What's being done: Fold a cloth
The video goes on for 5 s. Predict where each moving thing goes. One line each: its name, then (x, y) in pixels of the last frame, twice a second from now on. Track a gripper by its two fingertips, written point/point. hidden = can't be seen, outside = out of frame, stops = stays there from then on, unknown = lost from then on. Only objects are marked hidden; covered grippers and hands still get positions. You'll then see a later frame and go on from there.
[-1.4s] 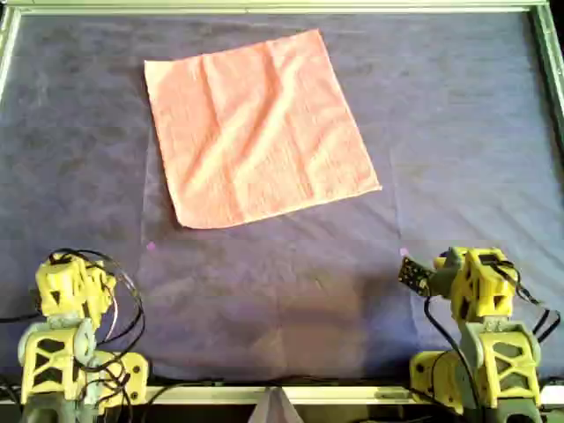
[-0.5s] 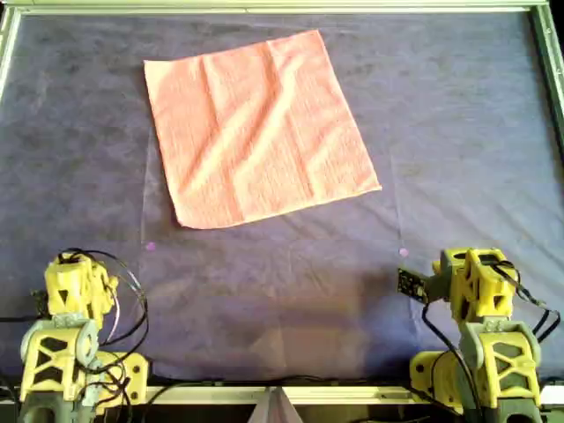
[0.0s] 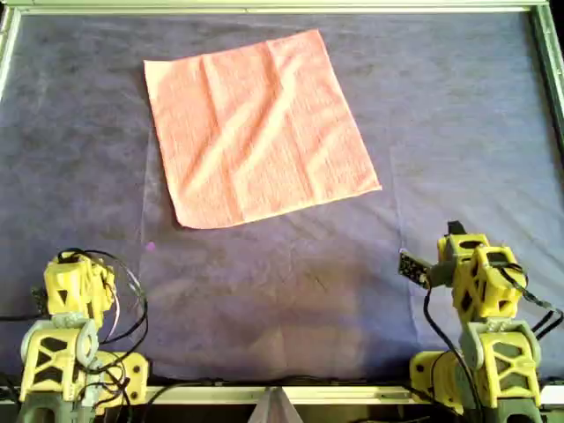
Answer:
left gripper: (94, 282)/(100, 284) (118, 261)/(124, 263) (142, 239)/(149, 242) (160, 230)/(169, 234) (175, 228)/(186, 234) (181, 225)/(194, 232) (183, 220)/(196, 228) (184, 216)/(198, 225) (186, 216)/(197, 223) stops
right gripper: (451, 223)/(458, 222) (433, 221)/(440, 219) (415, 219)/(422, 216) (402, 211)/(411, 208) (393, 200)/(405, 197) (385, 192)/(398, 188) (377, 185)/(391, 182) (372, 182)/(386, 178) (370, 180)/(381, 177) (368, 179)/(376, 176) (366, 179)/(373, 177)

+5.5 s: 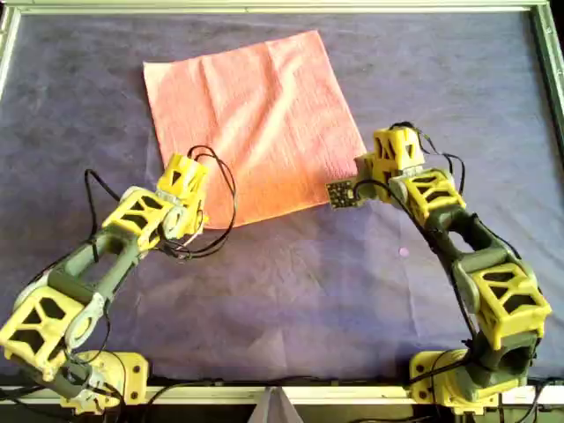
pink cloth: (256, 131) (272, 147) (283, 154) (279, 138) (278, 125) (278, 115) (278, 112) (278, 111) (277, 112) stops
left gripper: (189, 214)/(195, 218) (189, 209)/(194, 212) (188, 220)/(193, 224) (191, 176)/(197, 179) (188, 139)/(193, 143) (179, 109)/(184, 112) (176, 99)/(183, 102) (177, 99)/(186, 102) (172, 97)/(184, 101) (169, 101)/(182, 106) (168, 115)/(182, 121)
right gripper: (364, 179)/(369, 177) (375, 216)/(380, 214) (384, 225)/(389, 223) (374, 174)/(379, 170) (367, 130)/(372, 126) (361, 91)/(367, 87) (362, 77)/(369, 71) (368, 77)/(377, 67) (369, 77)/(379, 66) (370, 70)/(380, 58) (379, 55)/(389, 42)

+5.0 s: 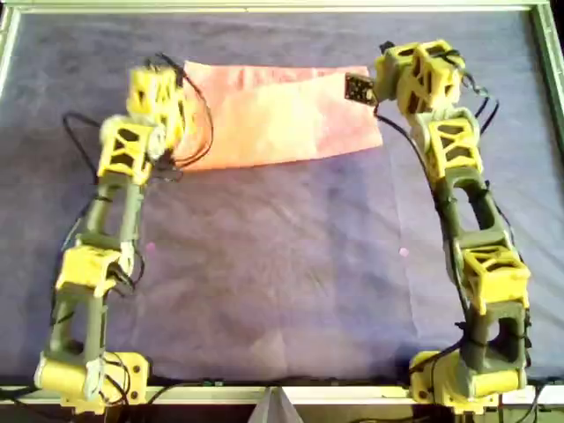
left gripper: (168, 115)/(182, 121) (163, 109)/(180, 113) (103, 64)/(126, 91) (29, 180)/(64, 200) (79, 200)/(101, 216) (120, 208)/(133, 225) (126, 212)/(137, 230) (138, 181)/(151, 189) (167, 171)/(180, 178) (175, 164)/(189, 171) (187, 162)/(201, 169)
right gripper: (379, 55)/(389, 42) (380, 78)/(390, 67) (419, 105)/(428, 95) (474, 188)/(486, 172) (441, 212)/(449, 199) (419, 211)/(424, 201) (419, 208)/(426, 198) (412, 201)/(419, 189) (381, 162)/(389, 153) (371, 148)/(382, 140) (367, 140)/(379, 134)

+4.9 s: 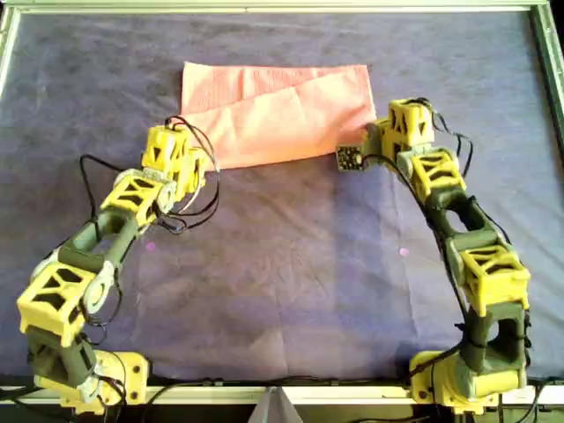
pink cloth: (273, 115) (273, 114) (274, 114) (278, 116) (283, 133) (282, 162) (285, 179) (284, 187) (280, 191) (277, 194) (277, 195)
left gripper: (187, 162)/(201, 169) (190, 160)/(199, 165) (193, 157)/(198, 161) (191, 152)/(196, 155) (191, 169)/(197, 173) (192, 206)/(197, 209) (193, 223)/(199, 227) (189, 226)/(198, 235) (179, 224)/(193, 233) (171, 236)/(187, 242) (137, 217)/(151, 226)
right gripper: (367, 140)/(379, 134) (368, 138)/(376, 134) (371, 137)/(376, 135) (375, 140)/(381, 137) (381, 159)/(386, 157) (381, 185)/(386, 183) (381, 205)/(386, 202) (381, 211)/(389, 207) (385, 202)/(394, 192) (392, 226)/(399, 213) (402, 240)/(407, 226)

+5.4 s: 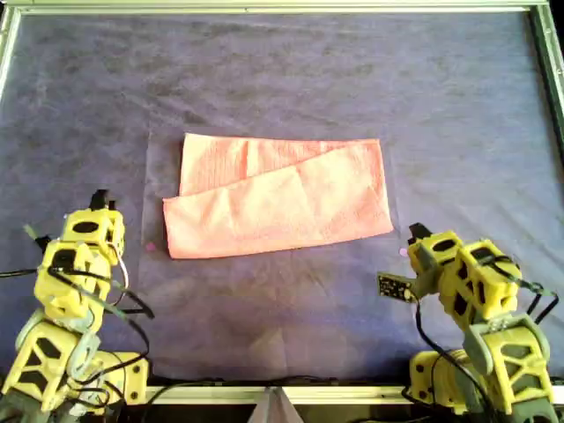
pink cloth: (277, 195) (277, 195) (277, 195) (277, 195) (277, 195) (277, 194) (277, 193) (271, 193) (248, 194) (231, 196) (225, 198)
left gripper: (102, 190)/(114, 202) (104, 201)/(113, 214) (95, 208)/(103, 221) (94, 211)/(101, 224) stops
right gripper: (409, 240)/(414, 225) (402, 247)/(407, 233) (377, 230)/(391, 221) (366, 219)/(384, 214) (363, 212)/(381, 210) (367, 205)/(379, 205) (370, 198)/(376, 199) (366, 184)/(371, 182) (295, 177)/(300, 173) (230, 190)/(234, 186) (197, 209)/(199, 204)

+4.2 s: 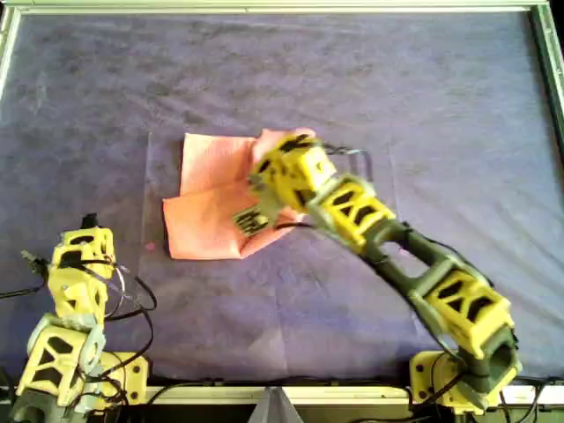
pink cloth: (235, 195) (229, 197) (222, 198) stops
left gripper: (92, 213)/(100, 226) (92, 213)/(100, 226) (92, 213)/(100, 226) (92, 213)/(100, 226) (92, 213)/(100, 226) (100, 213)/(108, 226) (112, 214)/(120, 228) (93, 214)/(100, 225) (83, 216)/(90, 226) (85, 229)/(92, 238) (89, 248)/(95, 254)
right gripper: (250, 179)/(255, 174) (217, 198)/(220, 193) (183, 217)/(186, 211) (173, 226)/(174, 217) (216, 213)/(219, 196) (291, 161)/(295, 142) (420, 158)/(426, 143) (437, 203)/(446, 192) (440, 211)/(449, 204) (444, 213)/(453, 208) (440, 225)/(449, 220)

